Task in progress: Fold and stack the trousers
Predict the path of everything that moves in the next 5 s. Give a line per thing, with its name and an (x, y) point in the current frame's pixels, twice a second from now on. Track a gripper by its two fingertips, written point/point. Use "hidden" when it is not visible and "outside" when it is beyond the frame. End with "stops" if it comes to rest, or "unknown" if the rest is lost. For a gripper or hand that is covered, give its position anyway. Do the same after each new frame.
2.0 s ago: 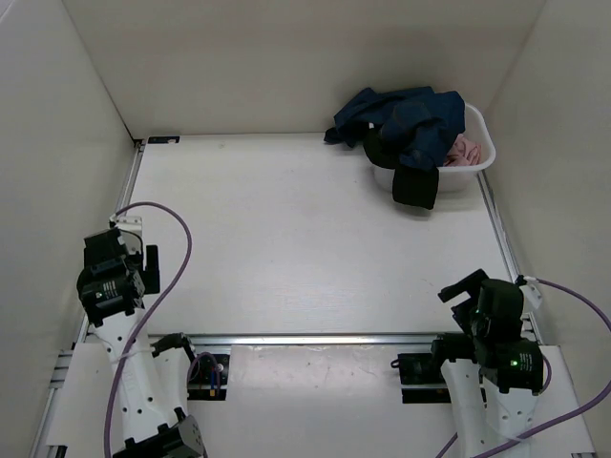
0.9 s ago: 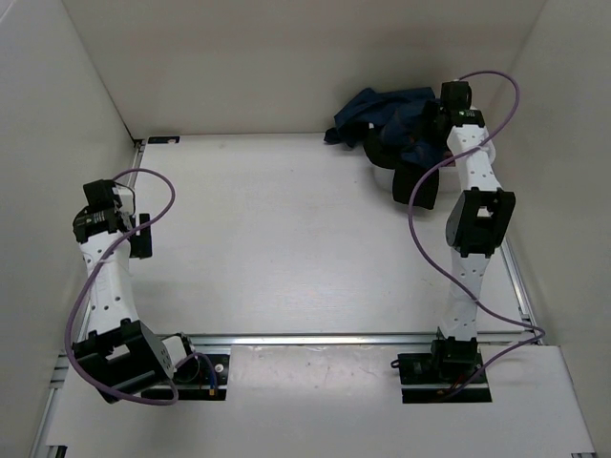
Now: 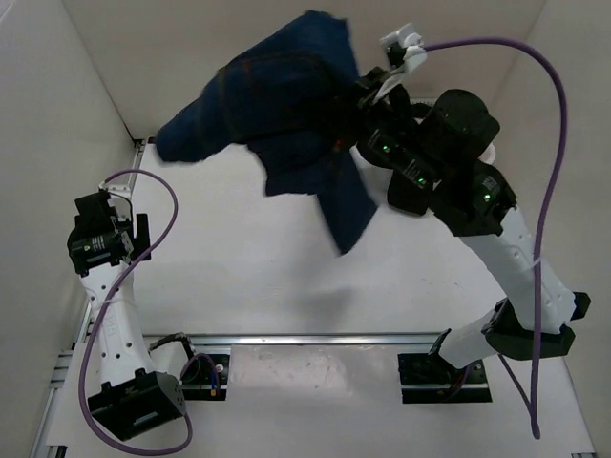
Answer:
dark blue jeans: (282, 119) (244, 248) (248, 268) (250, 267) (256, 259) (283, 250) (307, 248) (303, 249) (288, 253) (280, 263) (281, 262)
robot's left gripper: (96, 254)/(136, 252) (80, 242)/(122, 239) (101, 254)/(138, 260) (122, 284)/(156, 283) (124, 283)/(158, 282) (135, 263)/(168, 266) (195, 269)/(217, 289) (213, 294)/(213, 295) (162, 231)/(164, 232) (185, 266)/(211, 276) (173, 281)/(200, 281)
robot's right gripper: (300, 97)/(302, 96) (267, 199)/(292, 211) (282, 234)/(313, 227) (245, 296)/(262, 271) (254, 266)/(254, 266) (331, 232)/(334, 235) (386, 221)/(408, 237) (367, 238)/(397, 246) (341, 277)/(341, 277) (281, 270)/(306, 251) (253, 289)/(268, 266)

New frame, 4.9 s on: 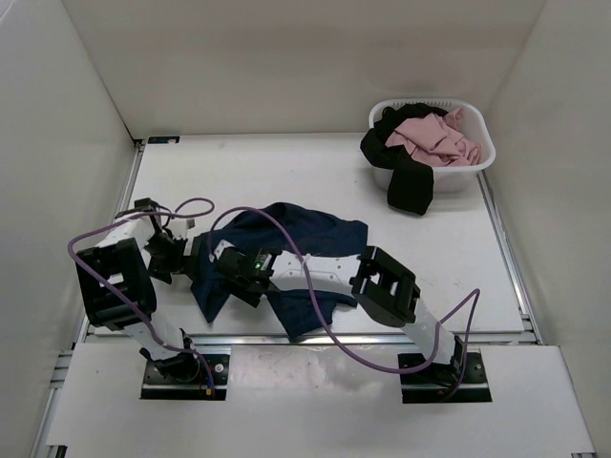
dark blue jeans: (281, 261) (283, 263) (292, 262) (313, 260) (319, 271) (313, 276) (309, 277) (308, 277) (305, 272) (301, 270) (299, 268)
robot's left gripper: (173, 282)/(200, 282) (173, 277)/(200, 278) (197, 266)/(222, 278) (208, 293)/(209, 294) (148, 241)/(149, 242) (138, 272)/(161, 294) (175, 245)/(198, 261) (215, 253)/(216, 253) (195, 250)/(195, 250) (177, 235)/(196, 249) (222, 245)/(229, 251)
robot's right gripper: (256, 293)/(271, 268) (258, 273)/(258, 273) (349, 194)/(349, 194) (428, 250)/(428, 250) (456, 268)/(456, 268) (444, 264)/(473, 280) (358, 285)/(387, 278) (336, 333)/(361, 319) (352, 321)/(352, 321) (348, 273)/(348, 273) (376, 247)/(376, 247)

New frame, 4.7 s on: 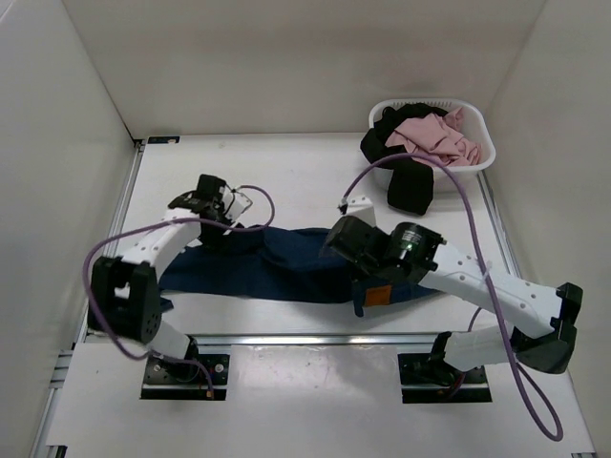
dark blue jeans: (300, 270) (299, 268) (294, 265) (288, 261) (291, 256) (291, 256) (292, 258) (300, 270) stops
robot's left gripper: (198, 232)/(218, 250) (225, 247)/(225, 247) (186, 211)/(186, 212) (201, 196)/(205, 199) (142, 200)/(172, 213) (124, 297)/(156, 304) (116, 301)/(148, 307) (115, 303)/(148, 309) (97, 238)/(132, 246) (169, 239)/(190, 252) (180, 242)/(181, 242)
robot's right gripper: (356, 264)/(356, 264) (378, 242)/(378, 242) (380, 228)/(380, 228) (374, 182)/(384, 182) (388, 194)/(421, 202) (411, 261)/(437, 282) (422, 263)/(422, 263) (463, 290)/(472, 309) (457, 256)/(480, 282) (423, 239)/(450, 257) (423, 259)/(443, 276)

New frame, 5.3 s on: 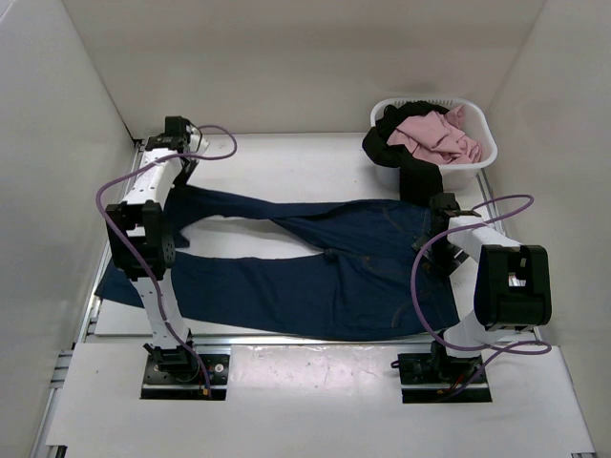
robot's left gripper: (170, 189)/(170, 189) (164, 179)/(183, 192) (126, 200)/(151, 211) (115, 224)/(144, 232) (129, 218)/(143, 222) (144, 221)/(144, 221) (130, 208)/(156, 205) (125, 212)/(152, 207) (115, 217)/(142, 211) (119, 216)/(144, 209) (144, 216)/(144, 216)
robot's right gripper: (422, 258)/(441, 275) (422, 258)/(442, 274) (422, 257)/(444, 272) (418, 220)/(444, 232) (395, 207)/(421, 217) (395, 201)/(421, 211) (390, 204)/(416, 212) (384, 206)/(412, 213) (371, 191)/(396, 198) (363, 201)/(388, 210) (367, 201)/(387, 207)

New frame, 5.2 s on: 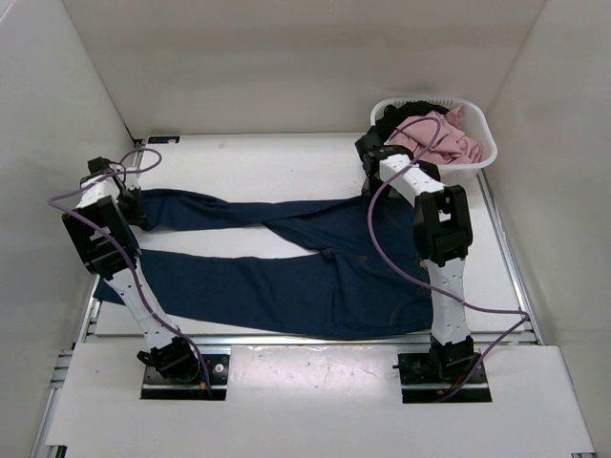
dark blue jeans: (290, 268) (290, 273) (290, 274) (290, 274) (290, 283) stops
robot's left gripper: (144, 226)/(145, 226) (128, 256)/(129, 256) (123, 258)/(124, 258) (107, 240)/(108, 240) (99, 253)/(101, 253) (101, 279)/(103, 279) (100, 277)/(101, 277) (105, 276)/(106, 276) (100, 272)/(102, 272) stops
robot's right gripper: (373, 202)/(379, 204) (352, 198)/(374, 206) (349, 191)/(367, 202) (363, 206)/(363, 206) (381, 250)/(381, 250) (392, 284)/(413, 300) (443, 263)/(462, 288) (433, 257)/(454, 279) (438, 263)/(447, 273) (443, 264)/(450, 273) (446, 268)/(446, 268)

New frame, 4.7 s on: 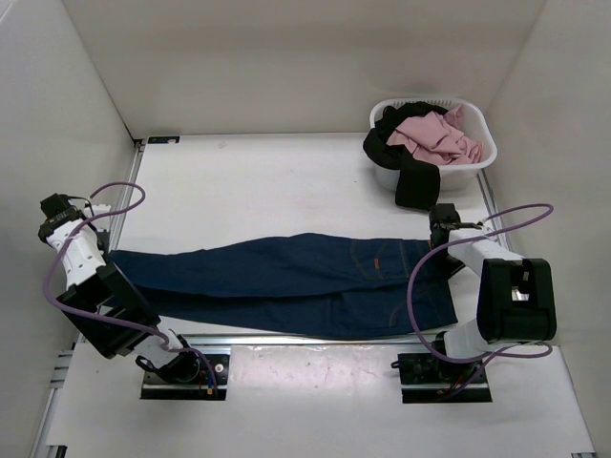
dark blue jeans: (291, 284) (290, 284) (293, 290) (296, 296) (297, 297) (297, 298) (297, 298) (298, 292) (299, 278) (299, 262) (295, 257)
robot's left gripper: (99, 272)/(100, 272) (98, 273)/(99, 273) (84, 261)/(85, 261) (94, 288)/(95, 288) (104, 301)/(105, 301) (97, 301)/(100, 301) (68, 299)/(103, 301) (115, 299)/(137, 302) (132, 273)/(155, 279) stops
robot's right gripper: (444, 268)/(450, 275) (447, 268)/(447, 268) (466, 279)/(466, 279) (465, 320)/(465, 320) (465, 315)/(467, 318) (464, 289)/(480, 308) (437, 290)/(449, 302) (438, 309)/(438, 309) (448, 252)/(448, 252) (453, 252)/(471, 281) (448, 256)/(451, 264)

